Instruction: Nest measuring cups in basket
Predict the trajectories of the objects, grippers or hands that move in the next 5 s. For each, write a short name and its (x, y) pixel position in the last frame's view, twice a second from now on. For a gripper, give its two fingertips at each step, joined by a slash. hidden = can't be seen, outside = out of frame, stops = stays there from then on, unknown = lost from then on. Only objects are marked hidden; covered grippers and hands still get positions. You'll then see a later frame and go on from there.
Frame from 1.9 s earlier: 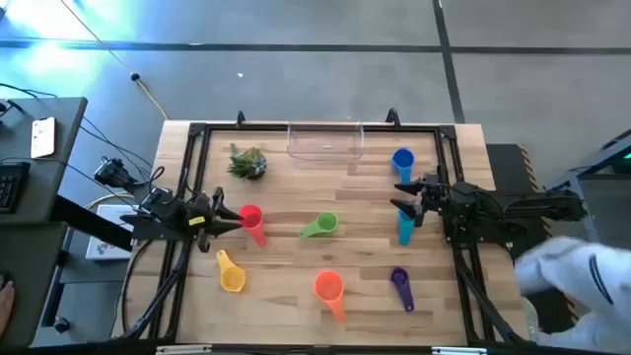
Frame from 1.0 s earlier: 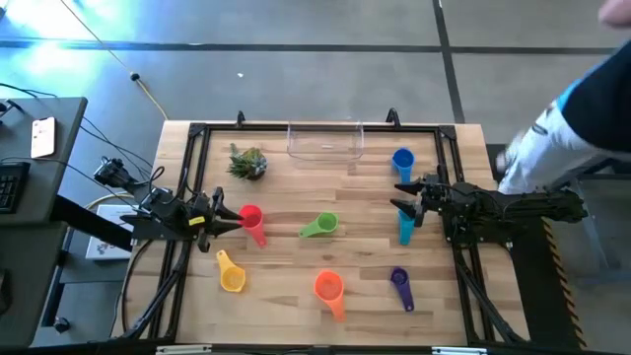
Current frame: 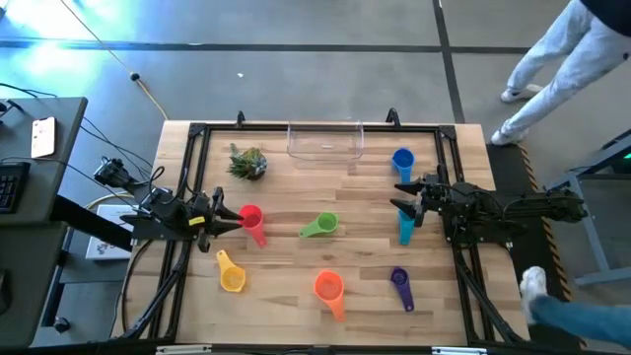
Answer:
robot's left gripper: (243, 220)/(242, 226) (243, 220)/(242, 226) (243, 220)/(242, 226) (243, 220)/(242, 226) (243, 221)/(242, 226) (242, 213)/(240, 217) (226, 191)/(224, 196) (233, 189)/(233, 195) (236, 183)/(236, 191) (239, 194)/(239, 201) (243, 214)/(242, 220)

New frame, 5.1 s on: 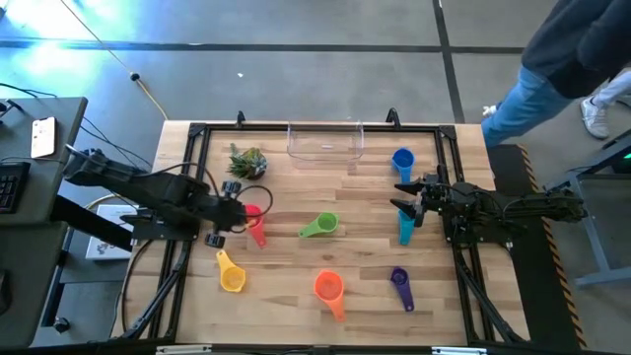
red measuring cup: (252, 223) (252, 223) (252, 223) (253, 223) (257, 223) (281, 225) (319, 236) (331, 255) (331, 281) (333, 288) (332, 287)
robot's left gripper: (243, 217)/(241, 223) (243, 224)/(241, 229) (243, 225)/(241, 231) (246, 225)/(244, 229) (247, 227)/(247, 228) (274, 231)/(274, 231) (315, 246)/(315, 246) (322, 269)/(322, 269) (322, 290)/(321, 290) (320, 294)/(320, 294) (317, 293)/(317, 294)

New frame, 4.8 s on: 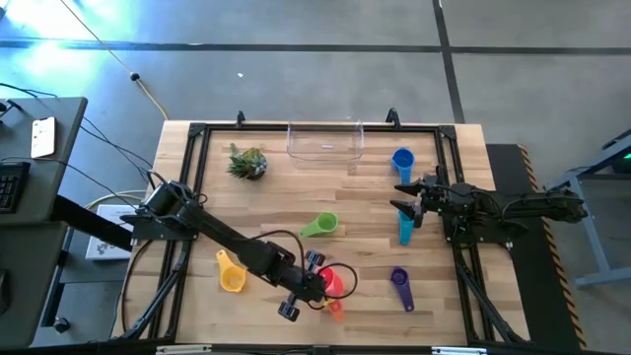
robot's left gripper: (318, 293)/(318, 293) (317, 291)/(317, 292) (318, 289)/(317, 292) (319, 286)/(317, 291) (318, 265)/(317, 269) (302, 204)/(302, 209) (290, 167)/(291, 171) (286, 152)/(288, 156) stops
robot's right gripper: (389, 202)/(393, 188) (389, 202)/(393, 188) (389, 202)/(393, 188) (389, 202)/(393, 188) (389, 202)/(394, 189) (389, 202)/(394, 189) (391, 195)/(393, 185) (417, 151)/(421, 146) (427, 137)/(440, 129) (415, 134)/(434, 124) (398, 159)/(413, 149)

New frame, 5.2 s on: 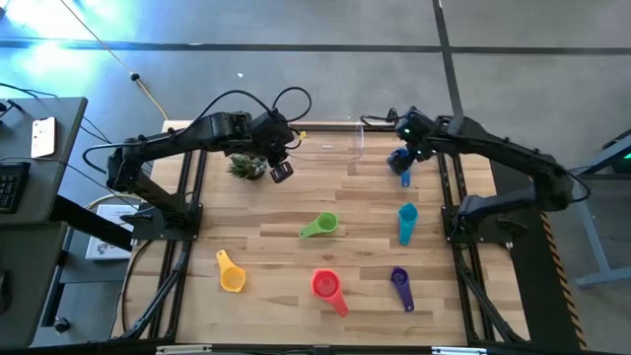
blue measuring cup: (403, 165) (403, 165) (403, 165) (403, 165) (403, 165) (404, 165) (404, 173) (404, 181) (392, 197) (361, 224) (338, 242)
robot's left gripper: (285, 150)/(287, 154) (285, 151)/(287, 154) (285, 151)/(287, 154) (285, 151)/(287, 154) (285, 151)/(287, 154) (285, 151)/(287, 154) (285, 151)/(287, 154) (286, 154)/(288, 157) (282, 169)/(284, 172) (276, 184)/(277, 188) (275, 202)/(277, 206)
robot's right gripper: (395, 161)/(410, 150) (391, 167)/(404, 156) (390, 169)/(403, 158) (392, 168)/(401, 161) (392, 166)/(398, 162) (395, 170)/(400, 166) (399, 172)/(400, 171) (401, 178)/(401, 178) (391, 208)/(391, 208) (353, 241)/(353, 241) (337, 249)/(337, 249)

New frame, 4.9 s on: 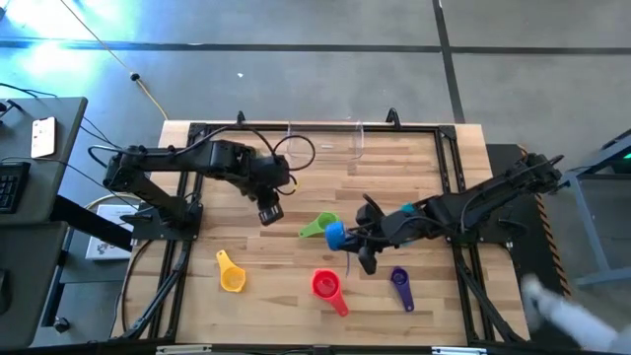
red measuring cup: (329, 290) (329, 290) (329, 290) (329, 290) (329, 290) (329, 290) (330, 291) (334, 290) (344, 283) (351, 277) (350, 276)
orange measuring cup: (329, 292) (329, 292) (329, 292) (329, 292) (329, 292) (329, 292) (330, 292) (334, 291) (344, 285) (351, 279) (350, 278)
blue measuring cup: (338, 242) (334, 250) (330, 264) (335, 268) (350, 251) (360, 241) (363, 241) (365, 241) (365, 241) (364, 244) (354, 253)
robot's left gripper: (275, 199)/(277, 203) (272, 219)/(274, 222) (270, 226)/(272, 230) (272, 245)/(273, 249) (289, 269)/(290, 273) (302, 286)/(303, 290) (308, 295)/(309, 299) (314, 299)/(315, 302) (324, 289)/(326, 292) (330, 285)/(332, 288) (324, 275)/(325, 279)
robot's right gripper: (338, 248)/(338, 248) (336, 254)/(336, 254) (330, 278)/(330, 278) (333, 277)/(333, 276) (352, 254)/(352, 254) (361, 250)/(362, 249) (365, 248)/(365, 248) (363, 248)/(364, 248) (363, 248)/(364, 248) (364, 254)/(364, 253) (354, 262)/(354, 261)

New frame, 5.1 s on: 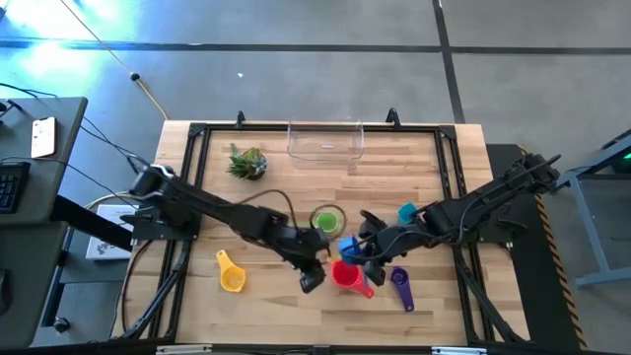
blue measuring cup: (352, 254) (336, 242) (339, 256) (347, 267) (351, 273) stops
robot's left gripper: (323, 272)/(324, 275) (310, 245)/(311, 248) (300, 235)/(301, 239) (295, 232)/(296, 235) (294, 232)/(295, 235) (294, 231)/(295, 235) (293, 231)/(294, 235) stops
robot's right gripper: (352, 262)/(352, 262) (340, 250)/(340, 250) (342, 262)/(342, 261) (347, 277)/(347, 276) (348, 281)/(348, 281) (351, 283)/(351, 283) (353, 284)/(353, 280) (352, 282)/(352, 276) (371, 263)/(372, 258) (375, 272)/(376, 267) (374, 281)/(375, 277)

